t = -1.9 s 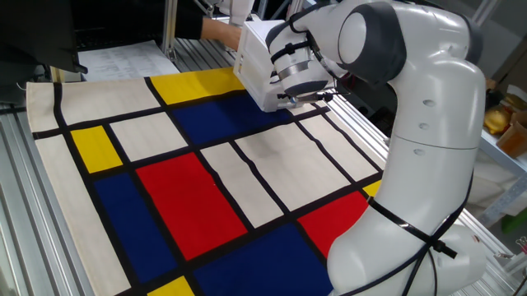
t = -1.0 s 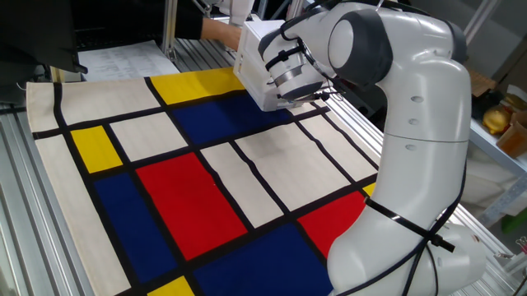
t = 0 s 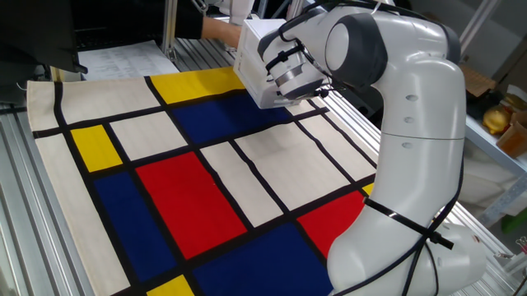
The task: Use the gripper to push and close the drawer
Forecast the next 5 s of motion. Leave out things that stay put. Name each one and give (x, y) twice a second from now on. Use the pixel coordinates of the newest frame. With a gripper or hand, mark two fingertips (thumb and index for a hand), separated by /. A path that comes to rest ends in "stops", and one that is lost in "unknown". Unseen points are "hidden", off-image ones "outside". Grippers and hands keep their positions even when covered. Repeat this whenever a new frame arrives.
gripper: (279, 93)/(279, 93) (278, 96)/(278, 96) (277, 97)/(277, 97) (281, 93)/(281, 93) (288, 84)/(288, 84) (287, 87)/(287, 87) (286, 91)/(286, 91) (286, 92)/(286, 92) (284, 96)/(284, 96) (278, 95)/(278, 95) (275, 97)/(275, 97)

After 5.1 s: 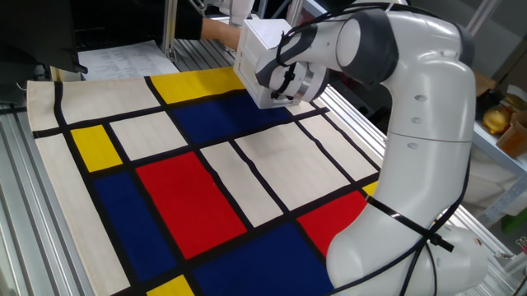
human hand: (249, 34)/(257, 49) (249, 34)/(257, 49) (249, 33)/(257, 48) (249, 33)/(257, 48) (249, 33)/(257, 48) (249, 32)/(256, 46) (239, 27)/(248, 41) (206, 25)/(219, 43) (150, 6)/(159, 8) outside outside
gripper: (273, 97)/(273, 97) (271, 94)/(271, 94) (272, 95)/(272, 95) (273, 95)/(273, 95) (279, 96)/(279, 96) (285, 96)/(285, 96) (285, 97)/(285, 97) (285, 97)/(285, 97) (287, 96)/(287, 96) stops

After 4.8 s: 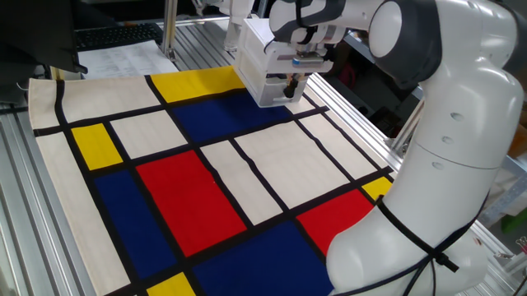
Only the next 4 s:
gripper: (289, 96)/(289, 96) (289, 97)/(289, 97) (285, 99)/(285, 99) (278, 107)/(278, 107) (273, 114)/(273, 114) (266, 119)/(266, 119) (255, 129)/(255, 129) (249, 130)/(249, 130) (248, 126)/(248, 126)

